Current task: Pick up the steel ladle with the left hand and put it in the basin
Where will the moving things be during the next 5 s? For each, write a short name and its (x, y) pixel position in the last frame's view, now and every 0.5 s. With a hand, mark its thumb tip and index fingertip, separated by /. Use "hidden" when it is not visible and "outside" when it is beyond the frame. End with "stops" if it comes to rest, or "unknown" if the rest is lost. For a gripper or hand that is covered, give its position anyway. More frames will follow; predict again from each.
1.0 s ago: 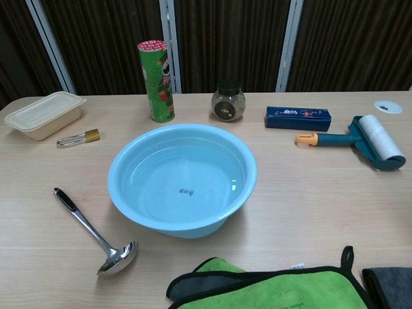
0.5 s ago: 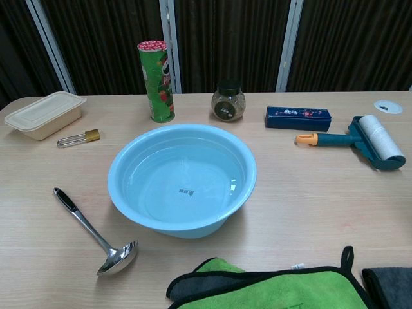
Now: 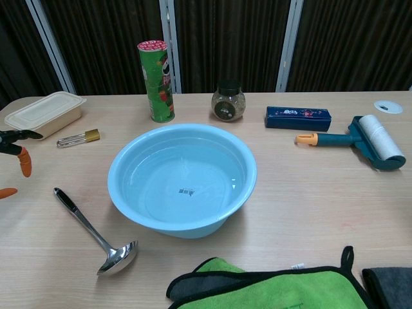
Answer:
steel ladle with black handle: (100, 239) (100, 239) (100, 240) (99, 240) (100, 239) (99, 240) (91, 246) (82, 249) (88, 234) (100, 185) (117, 151)
five-fingered robot hand: (17, 191)/(28, 176) (56, 206)/(66, 193) (72, 216)/(80, 205) (70, 221)/(77, 210) (68, 223)/(73, 214) (64, 224)/(68, 217) (46, 224)/(50, 217) (27, 216)/(34, 208) (28, 195)/(35, 185) (44, 152)/(49, 144) (71, 127)/(74, 121)

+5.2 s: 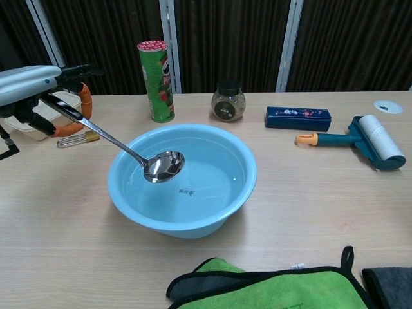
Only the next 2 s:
steel ladle with black handle: (126, 146) (153, 163) (161, 163) (163, 170) (165, 162)
five-fingered robot hand: (84, 125)/(86, 118) (113, 140)/(117, 133) (123, 147)/(125, 140) (125, 152)/(127, 145) (122, 143)/(125, 136)

